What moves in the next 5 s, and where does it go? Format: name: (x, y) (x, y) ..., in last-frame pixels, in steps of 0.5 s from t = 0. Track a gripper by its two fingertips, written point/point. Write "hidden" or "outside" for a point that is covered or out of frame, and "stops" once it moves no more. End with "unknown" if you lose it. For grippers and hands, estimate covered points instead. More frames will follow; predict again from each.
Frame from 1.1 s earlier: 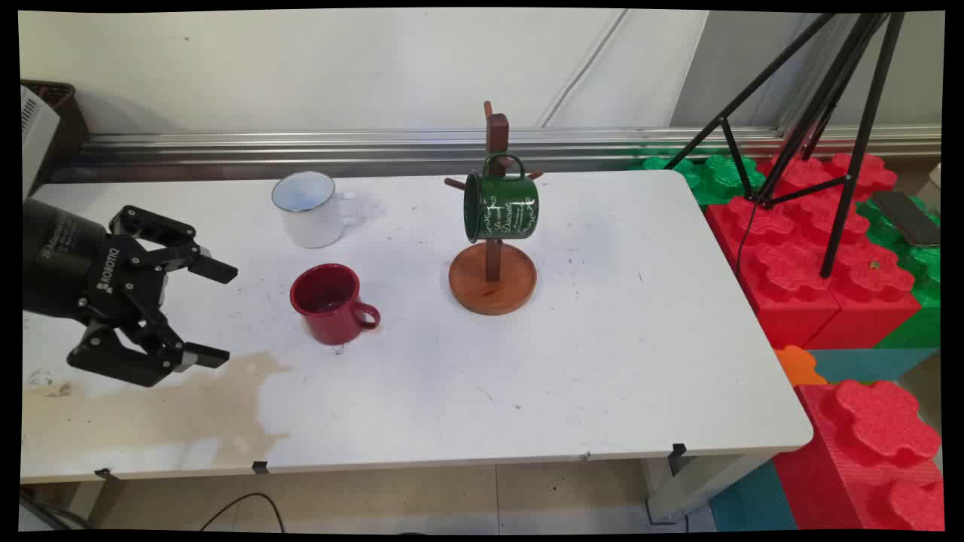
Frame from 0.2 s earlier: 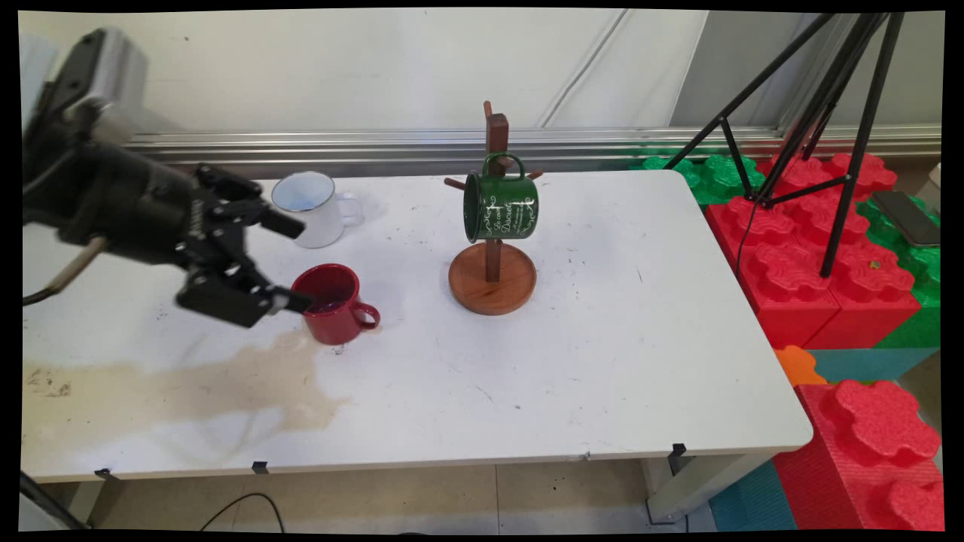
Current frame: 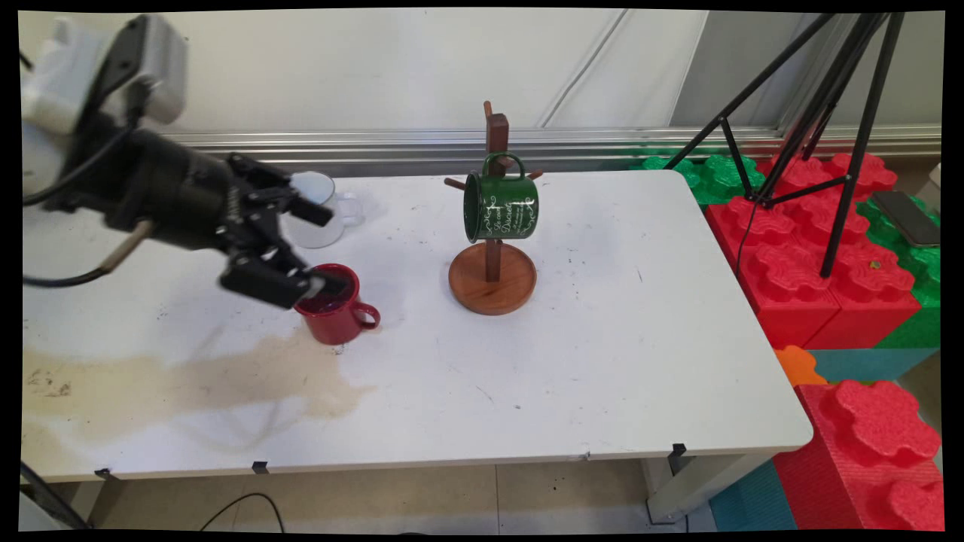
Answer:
green mug: (502, 205) (502, 205) (502, 205) (502, 205) (502, 205) (506, 203) (510, 203) (512, 201) (515, 198) (510, 215) (490, 241)
robot gripper: (331, 217)/(345, 288) (392, 202)/(421, 258) (436, 199)/(472, 248) (461, 203)/(502, 245) (488, 202)/(529, 243) (507, 205)/(542, 241) (515, 219)/(529, 233) (515, 220)/(524, 228) (520, 219)/(529, 226) (512, 239)/(520, 248) (488, 267)/(495, 277)

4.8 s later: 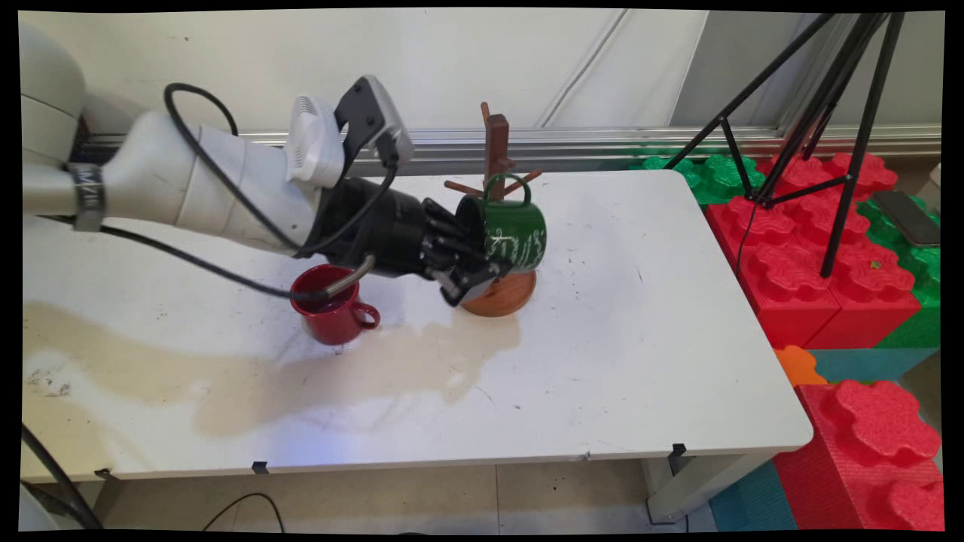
green mug: (503, 232) (469, 254) (435, 277) (414, 297) (415, 318) (410, 337) (415, 337) (422, 332) (421, 329) (417, 333) (415, 339)
robot gripper: (502, 259)/(509, 268) (468, 280)/(475, 290) (434, 302)/(440, 312) (411, 321)/(417, 332) (415, 339)/(421, 350) (414, 352)/(420, 362) (422, 350)/(428, 360) (431, 342)/(437, 353) (429, 339)/(435, 348) (425, 341)/(429, 351) (424, 347)/(427, 357)

